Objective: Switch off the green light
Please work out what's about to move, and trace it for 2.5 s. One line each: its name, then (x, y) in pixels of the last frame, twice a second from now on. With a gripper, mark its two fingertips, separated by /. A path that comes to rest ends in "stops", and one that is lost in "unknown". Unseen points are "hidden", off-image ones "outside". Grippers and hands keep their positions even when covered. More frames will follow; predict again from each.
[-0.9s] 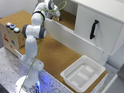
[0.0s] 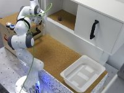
gripper: (44, 23)/(38, 21) (34, 24)/(27, 24) (24, 24)/(18, 25) (15, 26)/(14, 26) (16, 25)/(16, 25) (16, 26)/(16, 26)

